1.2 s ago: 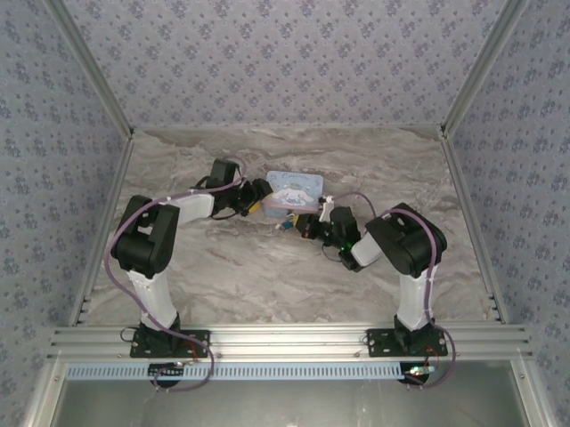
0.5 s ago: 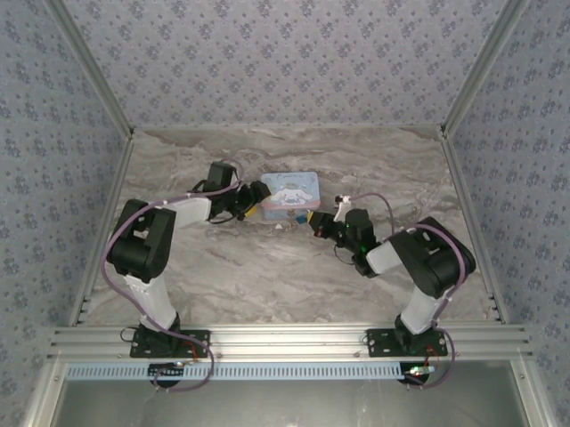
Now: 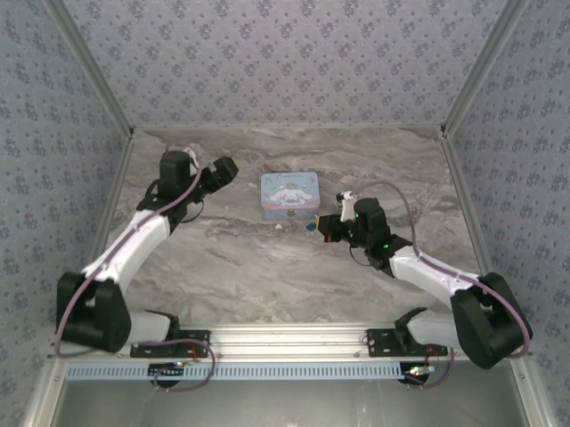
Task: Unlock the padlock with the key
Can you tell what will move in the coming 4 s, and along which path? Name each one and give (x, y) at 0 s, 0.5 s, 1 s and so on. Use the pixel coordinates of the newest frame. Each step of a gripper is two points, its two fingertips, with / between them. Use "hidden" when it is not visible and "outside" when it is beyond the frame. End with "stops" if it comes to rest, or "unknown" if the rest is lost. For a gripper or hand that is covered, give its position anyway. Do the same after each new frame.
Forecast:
small blue padlock with key: (311, 226) (310, 246) (308, 266) (307, 282) stops
robot's left gripper: (213, 180)/(234, 166) (174, 178)/(201, 163) (173, 181)/(200, 167) (167, 184)/(196, 170) (148, 207)/(182, 197) (156, 212)/(189, 207) (166, 208)/(198, 208) (159, 201)/(189, 199) (161, 203)/(191, 201)
robot's right gripper: (317, 220)/(318, 220) (311, 263)/(312, 263) (307, 272)/(308, 272) (317, 244)/(328, 242) (378, 219)/(412, 224) (387, 222)/(419, 226) (381, 211)/(411, 214) (380, 200)/(410, 201) (379, 201)/(409, 203)

